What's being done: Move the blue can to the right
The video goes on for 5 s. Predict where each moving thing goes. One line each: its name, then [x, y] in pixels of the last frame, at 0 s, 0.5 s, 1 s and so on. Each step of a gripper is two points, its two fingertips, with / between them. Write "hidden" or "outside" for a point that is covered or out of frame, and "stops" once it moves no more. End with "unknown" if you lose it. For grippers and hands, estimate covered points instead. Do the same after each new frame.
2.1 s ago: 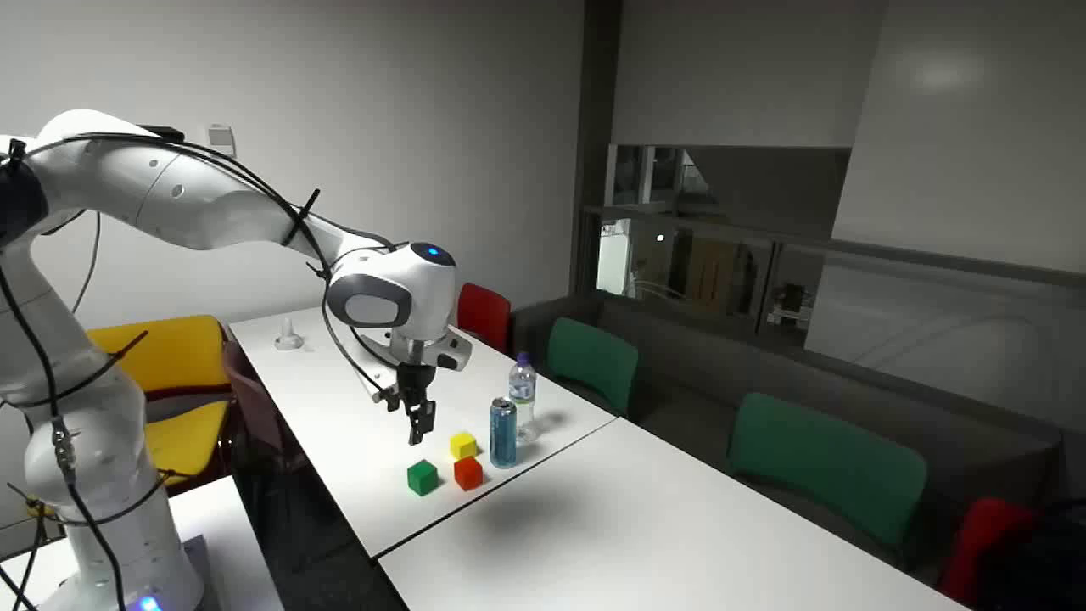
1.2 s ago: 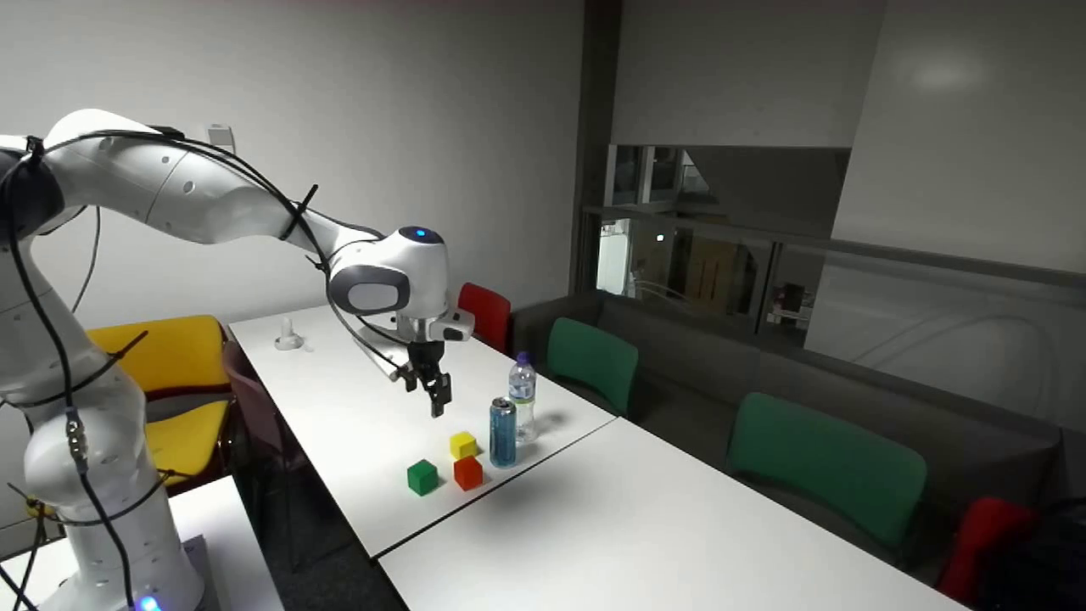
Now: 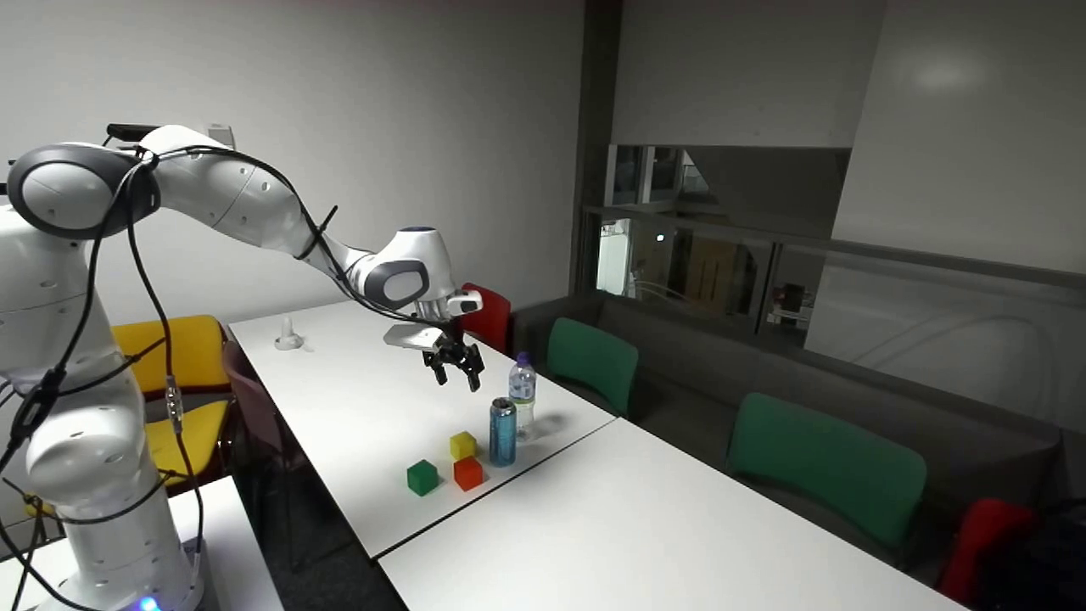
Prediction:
gripper: [476, 390]/[446, 384] [489, 375]/[460, 370] [497, 370]/[466, 366] [515, 379]/[485, 373] [529, 388]/[498, 381] [525, 391]/[495, 382] [522, 395]/[492, 385] [523, 407]/[493, 394] [517, 410]/[488, 396] stops

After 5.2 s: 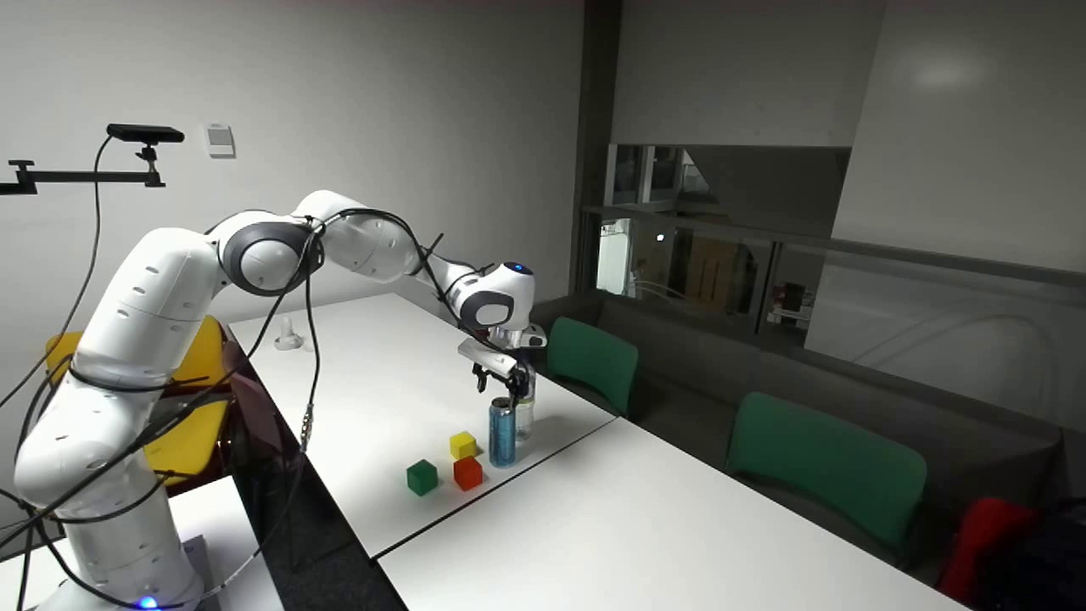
blue can: [502, 433] [502, 433] [502, 433] [502, 433] [506, 428] [512, 419] [518, 410] [528, 421] [537, 434] [534, 457] [525, 478]
gripper: [511, 408]/[483, 393] [513, 411]/[485, 396] [517, 415]/[488, 400] [517, 417]/[489, 402] [513, 420]/[489, 406] [514, 416]/[494, 405] [525, 397]/[504, 387] [540, 394]/[519, 384] [548, 417]/[527, 403] [545, 442]/[525, 423] [534, 467]/[515, 445]

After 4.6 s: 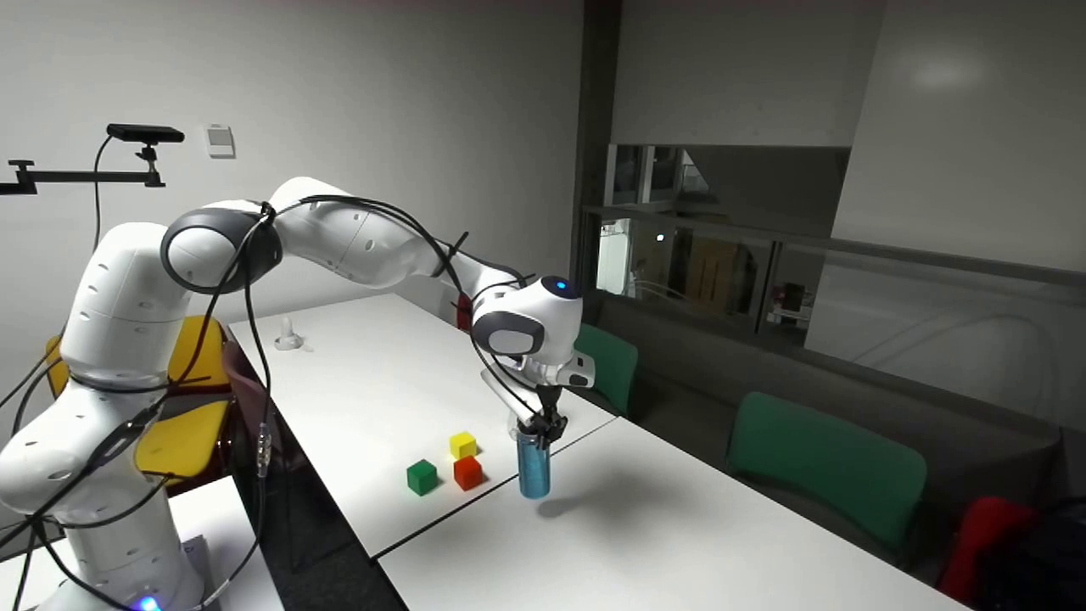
blue can: [533, 462] [523, 482] [523, 486] [524, 489] [523, 491] stops
gripper: [543, 448]/[523, 428] [532, 469]/[514, 447] [529, 474]/[511, 452] [533, 475]/[515, 453] [532, 476]/[514, 454] [531, 479]/[514, 457] [529, 487]/[512, 464] [530, 490]/[513, 467] [535, 492]/[511, 460] [537, 491]/[512, 459] [544, 483]/[519, 451]

